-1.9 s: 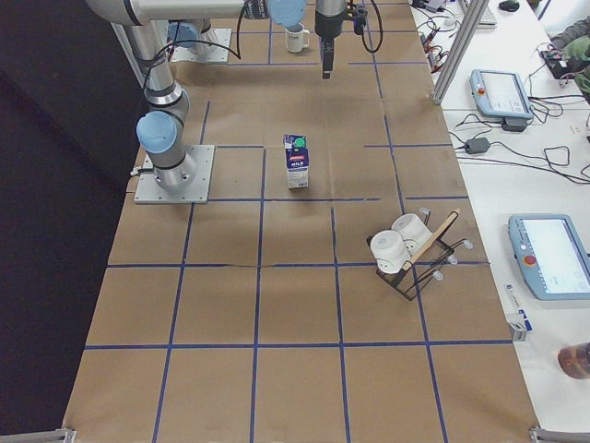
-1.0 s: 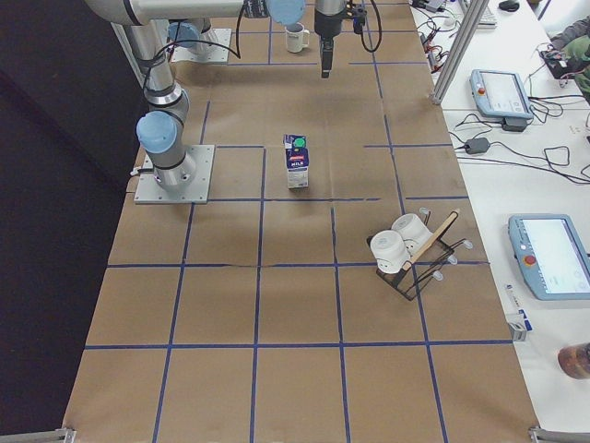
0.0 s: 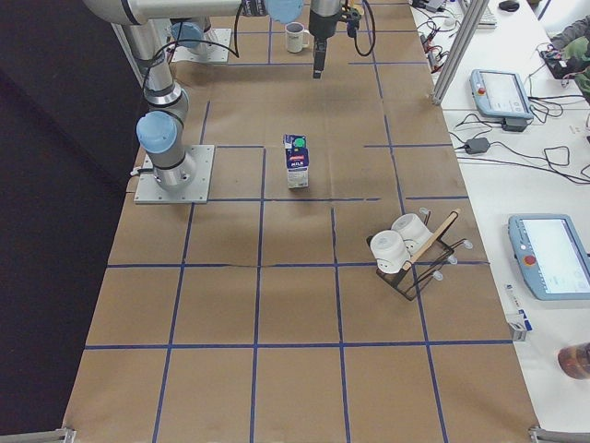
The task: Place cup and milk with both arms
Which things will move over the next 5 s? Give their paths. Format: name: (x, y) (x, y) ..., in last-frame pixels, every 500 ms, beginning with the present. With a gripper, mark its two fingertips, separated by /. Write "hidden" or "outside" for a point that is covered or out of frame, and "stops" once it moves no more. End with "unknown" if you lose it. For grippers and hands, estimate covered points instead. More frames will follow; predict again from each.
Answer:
white mug: (296, 38) (296, 38) (296, 38) (296, 38) (296, 38) (296, 38) (296, 38) (296, 38) (296, 38) (299, 37) (311, 38)
robot's left gripper: outside outside outside outside outside outside/(303, 4) (302, 9)/(299, 18) (298, 17)/(296, 25) (295, 23)/(294, 30) (296, 27)/(296, 28) (313, 24)/(313, 24)

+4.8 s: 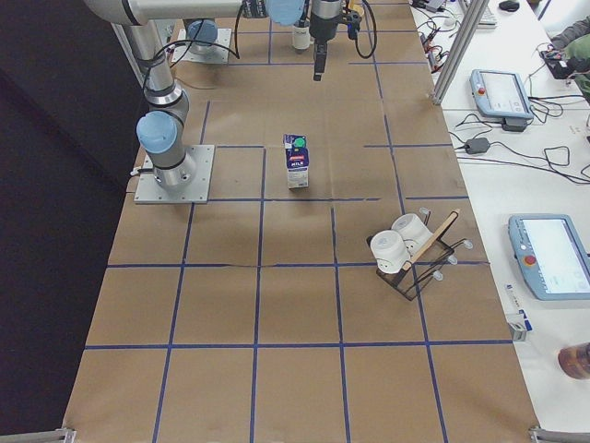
white mug: (302, 35) (325, 44) (348, 54) (366, 79) (362, 81) (357, 84) stops
robot's left gripper: (305, 24)/(305, 25) (328, 30)/(328, 31) (353, 48)/(354, 49) (363, 67)/(363, 68) (355, 71)/(355, 71) (352, 68)/(352, 73) (345, 31)/(346, 44) outside outside stops
robot's right gripper: (317, 62)/(317, 80) (318, 62)/(317, 80) (318, 62)/(317, 80) (317, 63)/(316, 82) (315, 68)/(315, 87) (315, 68)/(315, 87) (314, 74)/(315, 94) (303, 99)/(306, 121) (299, 116)/(303, 138) (296, 133)/(301, 153) (296, 137)/(301, 157)

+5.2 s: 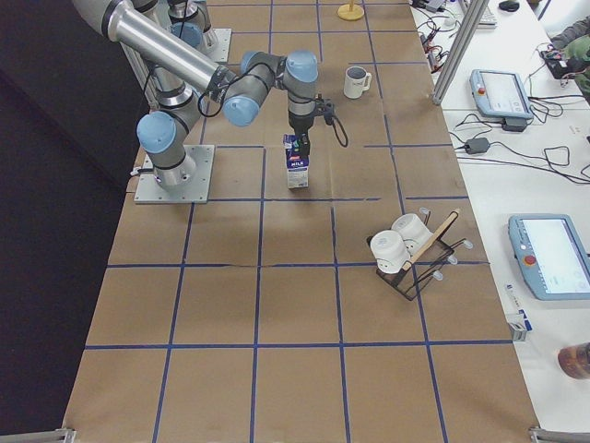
blue and white milk carton: (296, 162) (307, 157) (323, 146) (350, 124) (360, 106) (369, 88) (373, 80) (370, 82) (370, 85) stops
robot's right gripper: (299, 141)/(303, 159) (306, 144)/(308, 154) (322, 134)/(324, 144) (352, 109)/(355, 119) (376, 77)/(378, 86) (384, 61)/(385, 68) (378, 69)/(379, 76) (375, 69)/(376, 77) (375, 66)/(376, 80) (377, 61)/(381, 76) (367, 57)/(372, 74)

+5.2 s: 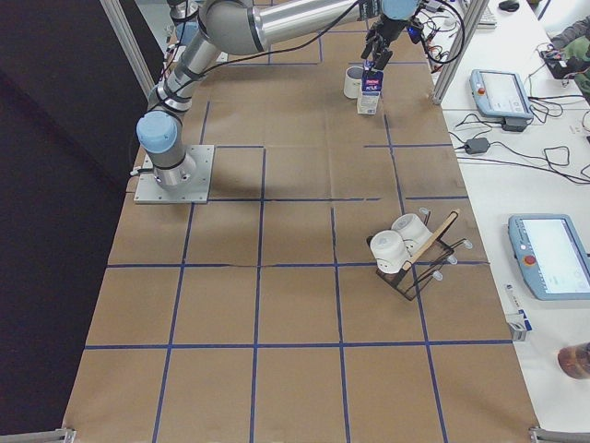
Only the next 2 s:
robot's right gripper: (364, 60)/(368, 76) (341, 64)/(345, 80) (318, 71)/(319, 89) (310, 67)/(308, 85) (312, 66)/(309, 84)

